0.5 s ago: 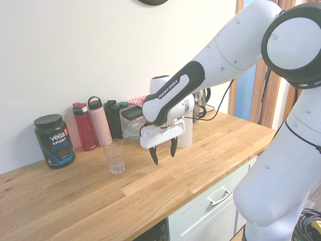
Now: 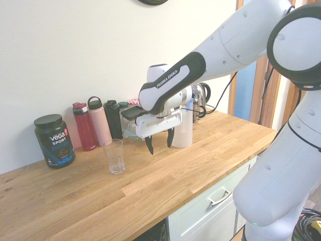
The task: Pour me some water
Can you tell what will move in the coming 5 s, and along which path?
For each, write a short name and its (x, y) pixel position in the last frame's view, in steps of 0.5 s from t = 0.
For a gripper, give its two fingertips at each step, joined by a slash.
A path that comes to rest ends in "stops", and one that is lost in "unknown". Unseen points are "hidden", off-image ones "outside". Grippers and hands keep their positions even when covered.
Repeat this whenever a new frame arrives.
translucent pitcher with blue lid: (181, 122) (181, 122) (181, 122) (181, 122) (181, 122) (181, 122) (181, 122) (179, 122) (178, 113) (170, 112) (156, 118)
robot gripper: (152, 155)/(170, 148) (163, 135)/(181, 130) (173, 115)/(192, 112) (173, 118)/(191, 115) (173, 120)/(190, 118) (175, 120)/(188, 118) (178, 120)/(186, 118) (180, 121)/(186, 118) (182, 112)/(188, 109) (178, 109)/(184, 106) (170, 111)/(173, 108)

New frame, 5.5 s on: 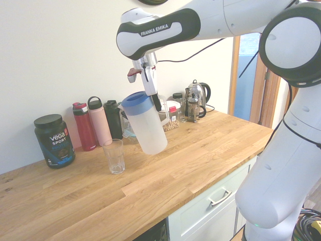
translucent pitcher with blue lid: (145, 122) (144, 124) (143, 127) (142, 129) (142, 130) (139, 124) (146, 118) (159, 113) (169, 116) (178, 120) (180, 123)
robot gripper: (159, 111)/(160, 107) (155, 113)/(156, 109) (151, 114)/(151, 110) (148, 116)/(148, 112) (147, 117)/(147, 113) (149, 111)/(149, 108) (158, 108)/(159, 105) (170, 108)/(174, 105) (179, 112)/(184, 109) (187, 117)/(192, 114) (189, 120)/(195, 115)

